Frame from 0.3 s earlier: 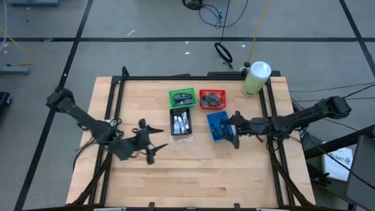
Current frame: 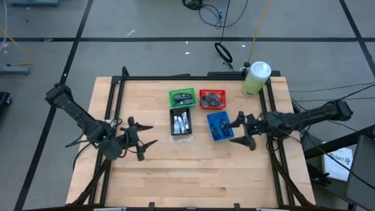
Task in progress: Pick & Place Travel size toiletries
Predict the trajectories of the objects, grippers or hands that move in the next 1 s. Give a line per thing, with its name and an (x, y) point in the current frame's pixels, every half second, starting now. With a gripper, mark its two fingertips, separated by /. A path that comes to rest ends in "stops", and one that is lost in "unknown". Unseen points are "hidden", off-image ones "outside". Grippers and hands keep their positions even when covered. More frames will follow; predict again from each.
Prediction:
robot's left gripper: (156, 127)/(160, 139) (148, 127)/(151, 138) (146, 131)/(148, 142)
robot's right gripper: (227, 138)/(224, 126) (244, 149)/(235, 137) (250, 149)/(240, 137)

